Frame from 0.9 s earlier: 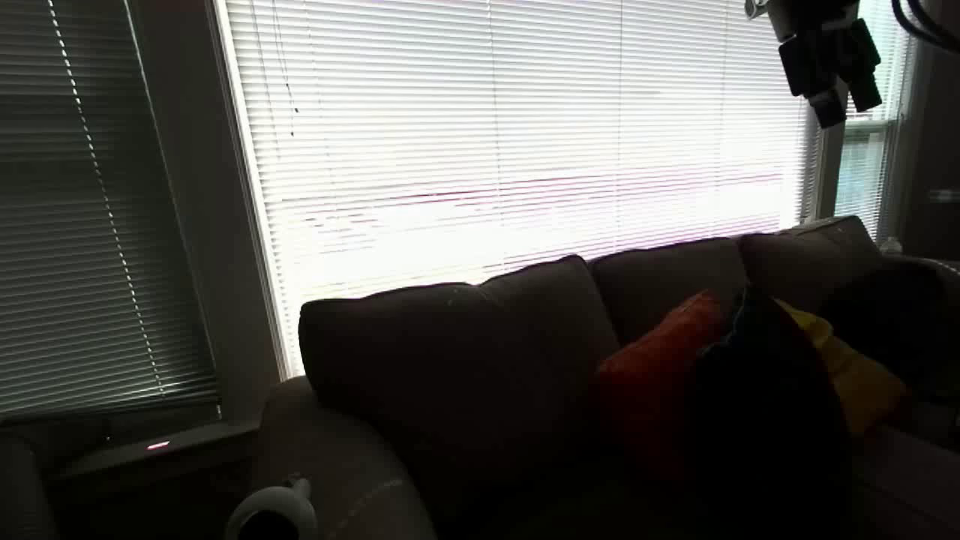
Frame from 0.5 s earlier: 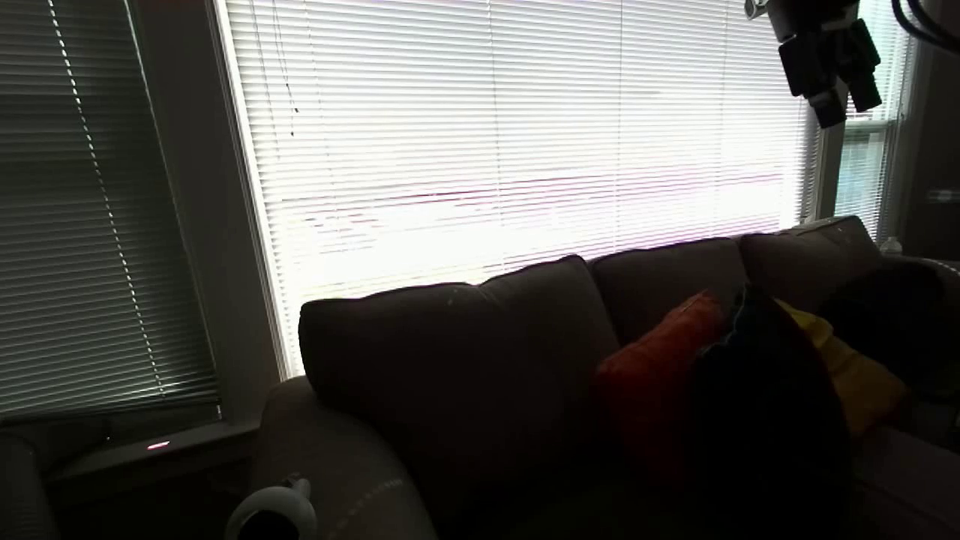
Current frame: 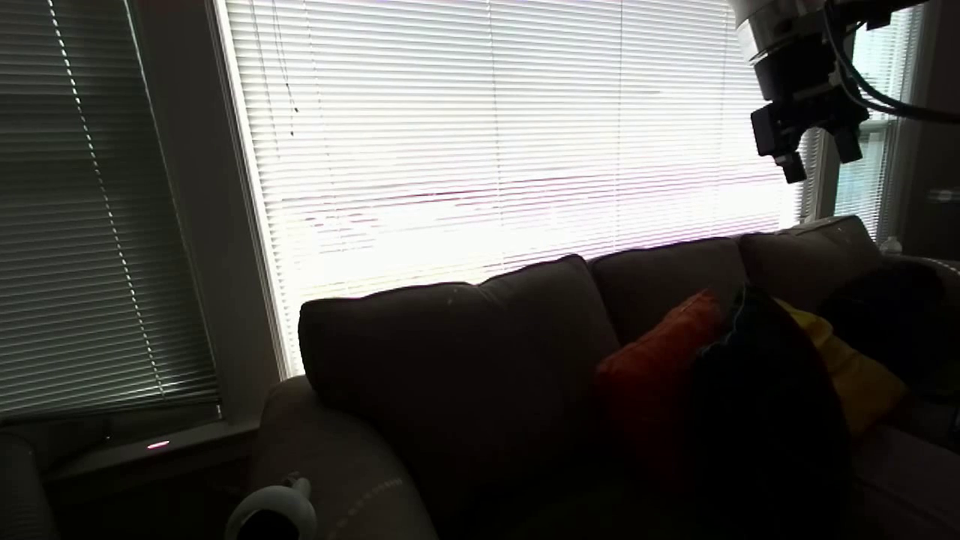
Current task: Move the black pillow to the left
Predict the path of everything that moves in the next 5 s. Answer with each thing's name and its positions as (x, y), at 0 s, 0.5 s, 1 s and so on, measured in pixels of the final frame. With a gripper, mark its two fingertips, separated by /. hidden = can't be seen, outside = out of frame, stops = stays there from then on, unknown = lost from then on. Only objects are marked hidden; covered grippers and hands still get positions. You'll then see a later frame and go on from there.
black pillow: (770, 417) (770, 417) (770, 417) (770, 417) (770, 417) (770, 417) (770, 417) (770, 417) (766, 414) (761, 410) (710, 401)
gripper: (852, 162)/(800, 182) (850, 244)/(787, 262) (803, 291)/(741, 298) (810, 321)/(744, 327) (803, 322)/(738, 326) (748, 333)/(693, 334) (743, 353)/(691, 355) (747, 368)/(707, 370) (726, 365)/(714, 366) (721, 354)/(716, 354) (694, 290)/(688, 290)

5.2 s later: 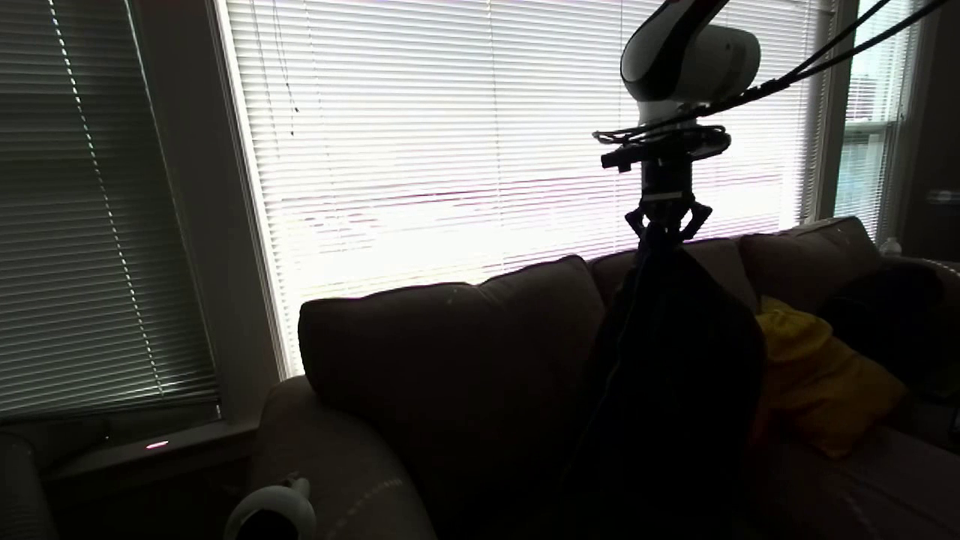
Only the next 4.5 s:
black pillow: (674, 396) (621, 400) (596, 440) (582, 458) (568, 464) (553, 466) (528, 464) (505, 459) stops
gripper: (671, 267)/(665, 267) (625, 263)/(619, 263) (590, 316)/(584, 315) (556, 356)/(550, 356) (522, 387)/(516, 387) (510, 394)/(491, 390) (533, 381)/(489, 355) (598, 339)/(552, 314) (657, 343)/(605, 327) (656, 340)/(605, 326)

